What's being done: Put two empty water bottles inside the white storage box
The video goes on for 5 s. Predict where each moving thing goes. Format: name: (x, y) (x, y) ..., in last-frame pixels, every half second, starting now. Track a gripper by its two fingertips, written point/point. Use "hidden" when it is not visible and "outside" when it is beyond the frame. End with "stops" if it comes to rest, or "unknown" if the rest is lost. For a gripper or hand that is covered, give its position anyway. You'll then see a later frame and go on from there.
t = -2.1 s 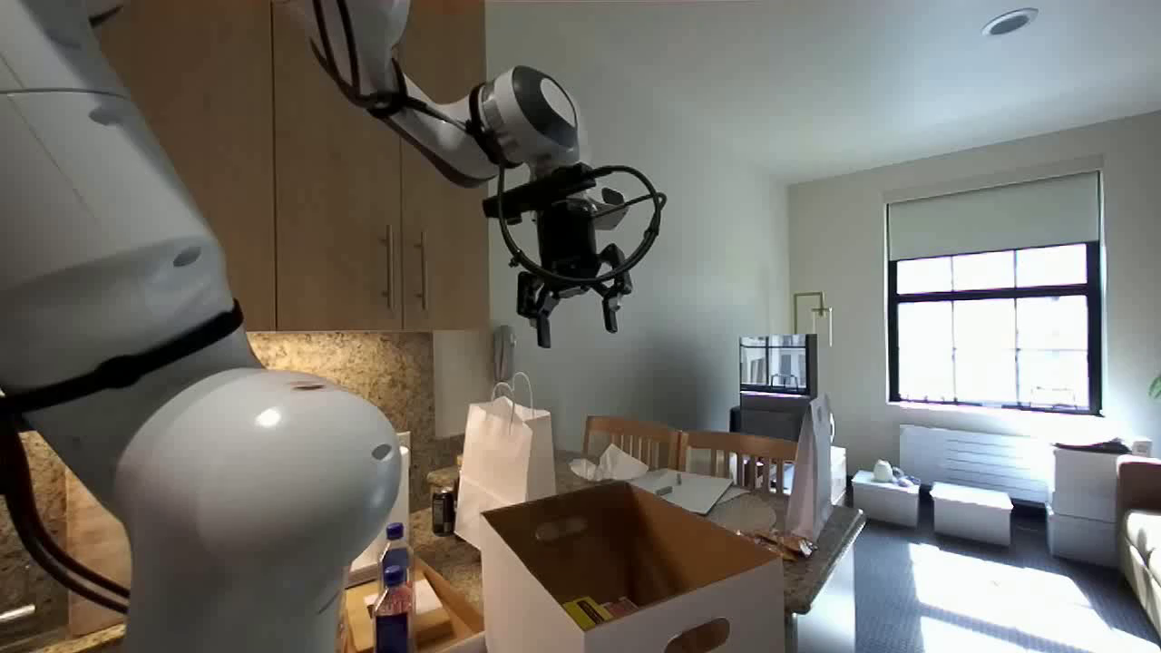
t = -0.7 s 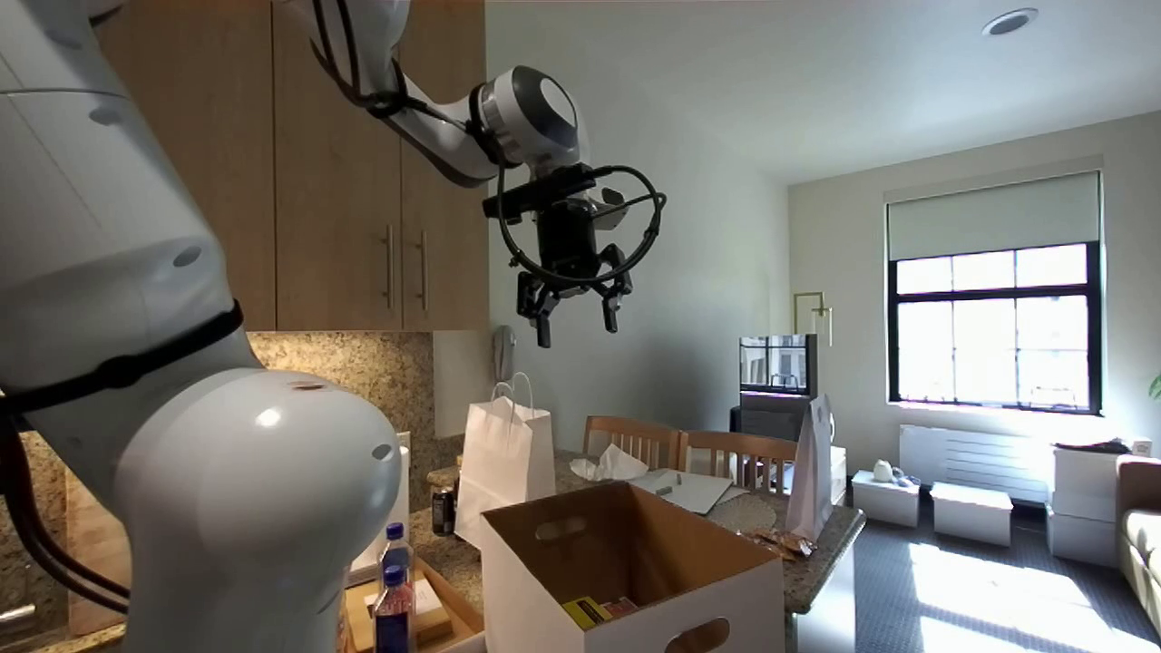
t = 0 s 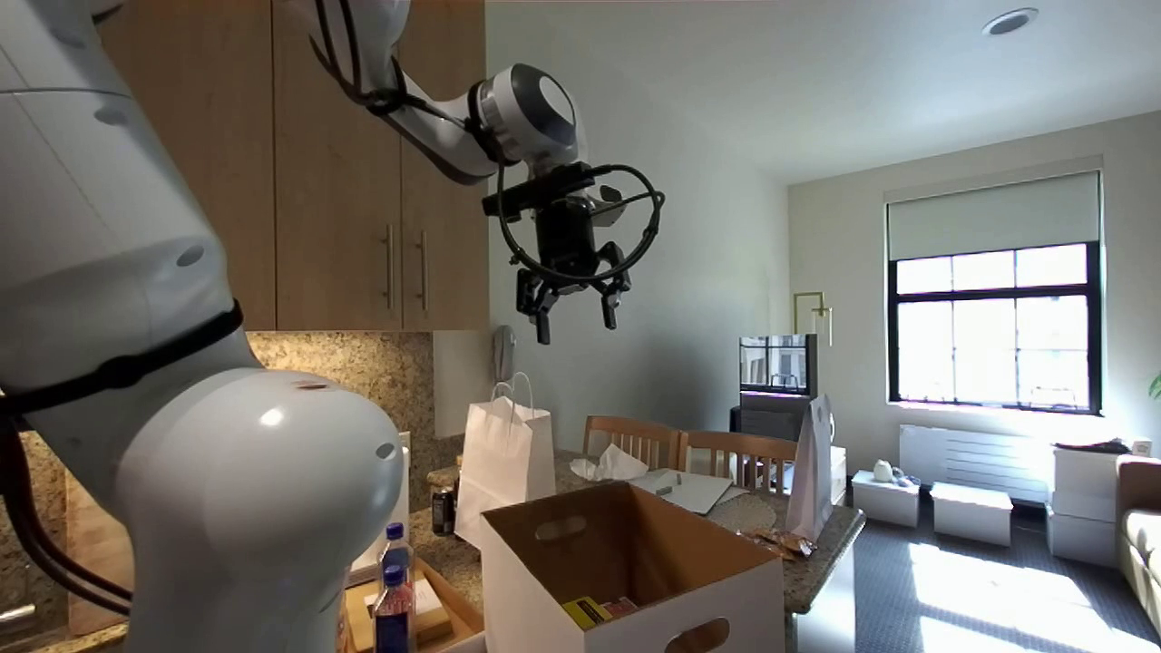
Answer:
clear water bottle with blue cap: (397, 568) (397, 568) (397, 568) (397, 568) (397, 568) (397, 568) (397, 568) (397, 568) (397, 568) (398, 563) (402, 539)
gripper: (609, 328)/(548, 343) (555, 329)/(504, 336) (467, 366)/(425, 367) (423, 427)/(380, 426) (416, 476)/(374, 475) (430, 505)/(390, 501) (396, 543)/(353, 536) (389, 555)/(363, 550) (402, 542)/(379, 539) stops

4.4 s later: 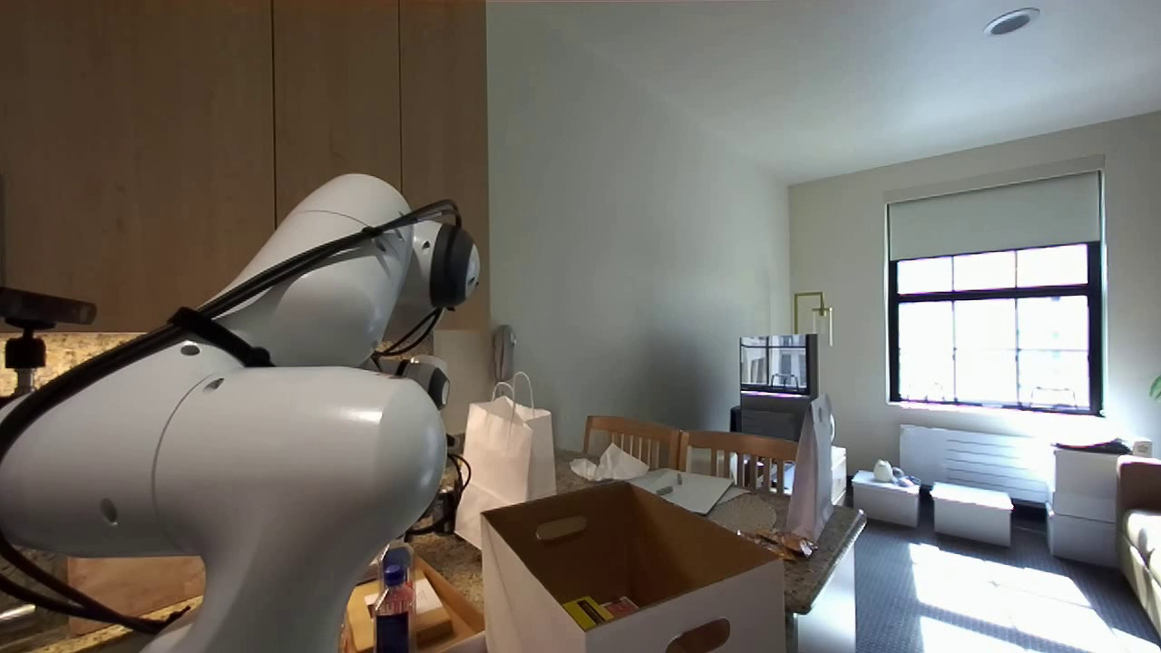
clear water bottle with blue cap: (397, 568) (401, 544) (405, 519) hidden (461, 406) (538, 402) (567, 445) (579, 487) (590, 530) (599, 566) (623, 600)
gripper: (408, 541)/(379, 538) (401, 541)/(386, 539) (396, 502)/(382, 502) (411, 415)/(398, 415) (454, 364)/(445, 360) (537, 352)/(531, 349) (559, 392)/(553, 389) (561, 398)/(555, 394) (587, 481)/(581, 476) (599, 530)/(594, 525) (620, 555)/(615, 547)

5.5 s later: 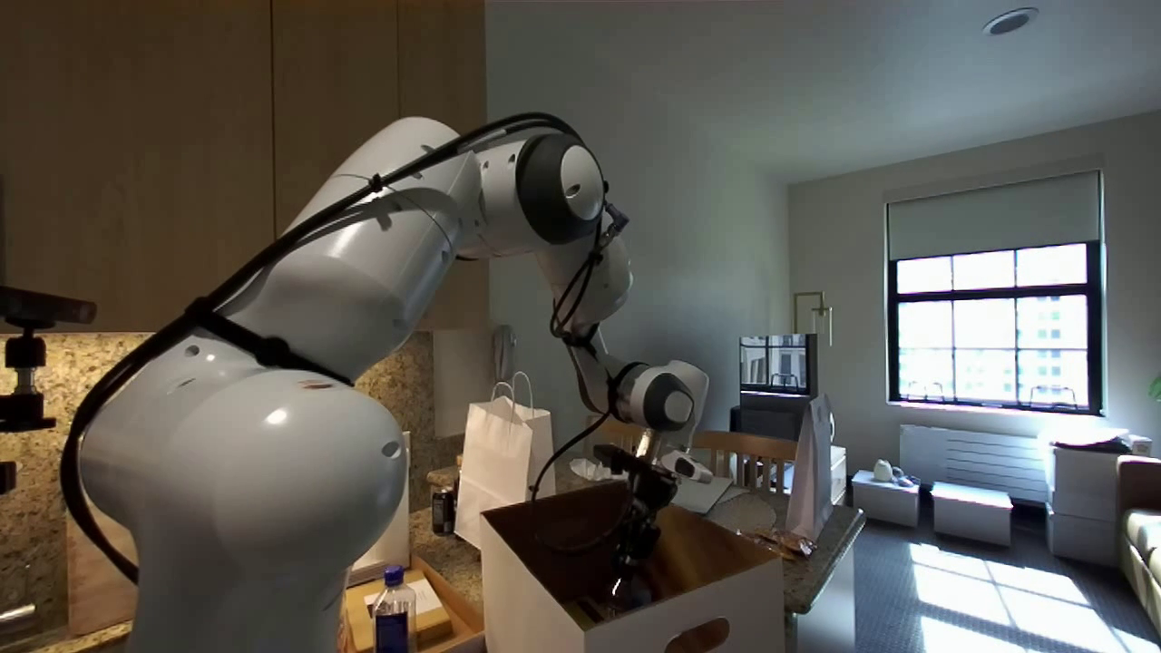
gripper: (624, 580)/(619, 572) (620, 579)/(611, 567) (625, 576)/(611, 558) (615, 550)/(600, 533) (578, 461)/(563, 453) (498, 421)/(484, 414) (428, 433)/(417, 424) (427, 479)/(421, 468) (401, 496)/(395, 486) (366, 502)/(360, 492) (342, 518)/(335, 508)

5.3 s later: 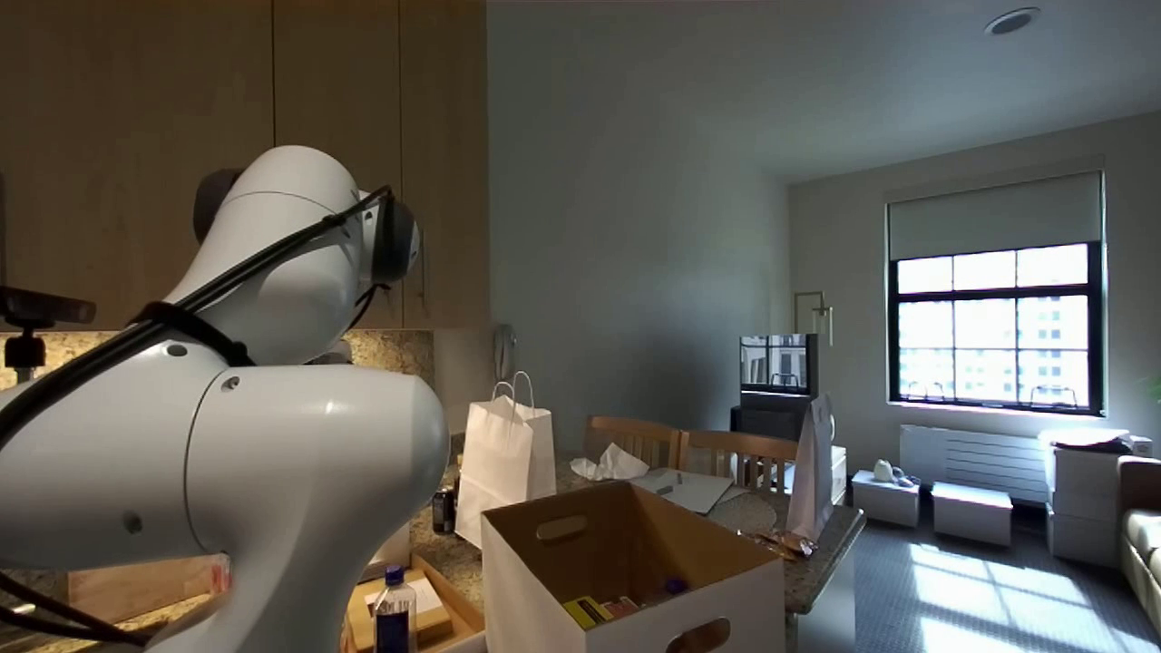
gripper: (325, 528)/(318, 514) (312, 539)/(310, 523) (306, 542)/(307, 526) (306, 545)/(307, 529) (307, 547)/(308, 532) (307, 551)/(307, 538) (361, 595)/(363, 580) (363, 580)/(365, 563) (331, 561)/(331, 544) (324, 568)/(324, 556) (305, 573)/(304, 561)

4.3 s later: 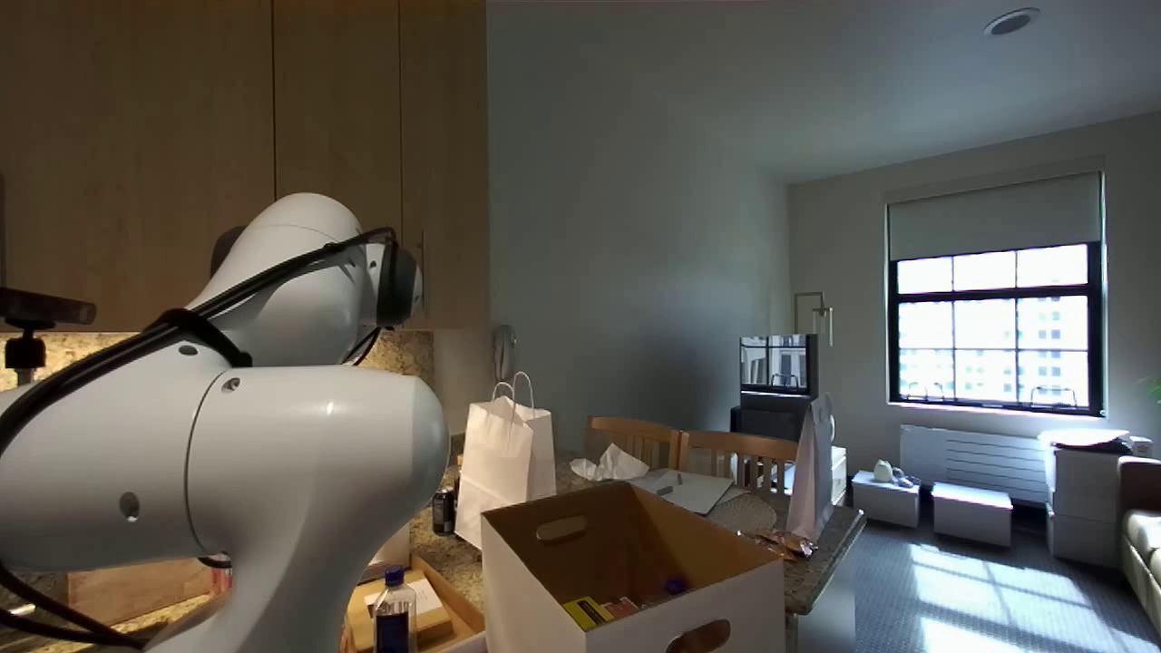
gripper: (329, 563)/(329, 549) (310, 573)/(309, 562) (301, 570)/(300, 561) (304, 570)/(304, 566) (312, 569)/(312, 566) (327, 566)/(326, 557) (330, 563)/(329, 552) (333, 566)/(332, 560) (336, 562)/(335, 557) (376, 506)/(377, 501) (457, 444)/(460, 439)

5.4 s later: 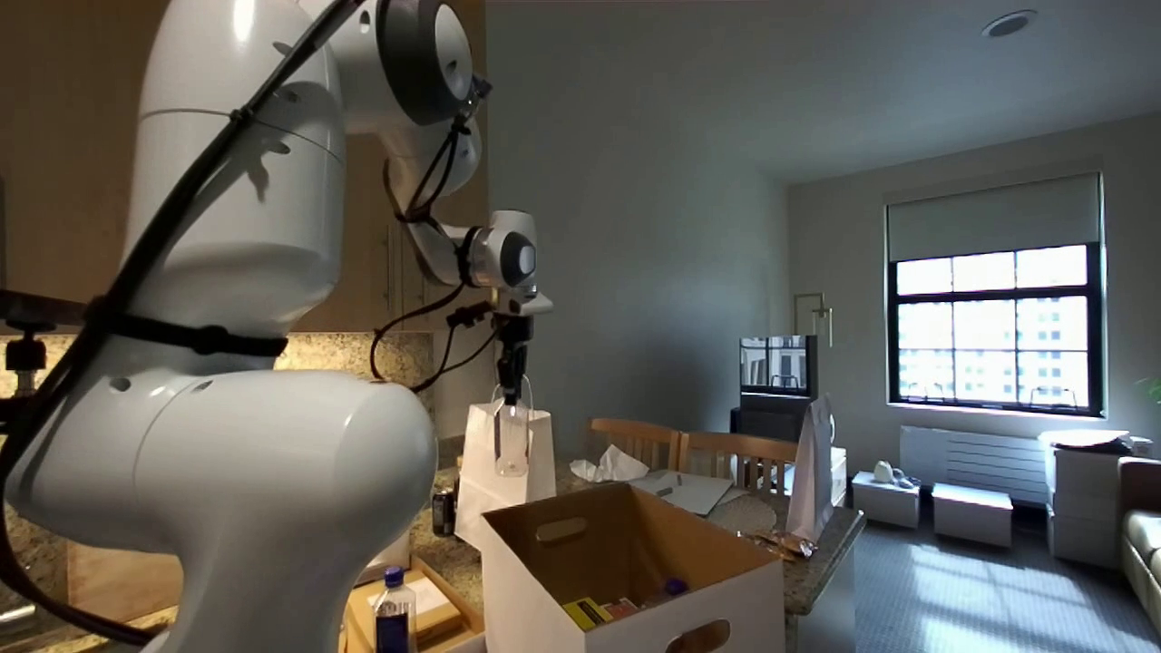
clear water bottle with blue cap: (512, 437) (559, 420) (567, 465) (575, 504) (580, 531) (583, 556) (596, 568) (585, 571) stops
gripper: (510, 405)/(514, 399) (564, 385)/(571, 380) (573, 426)/(584, 423) (581, 469)/(596, 466) (556, 520)/(573, 517) (563, 540)/(579, 537) (588, 540)/(603, 534) (575, 545)/(589, 539) (571, 547)/(593, 538) (561, 554)/(600, 539) (579, 521)/(617, 503)

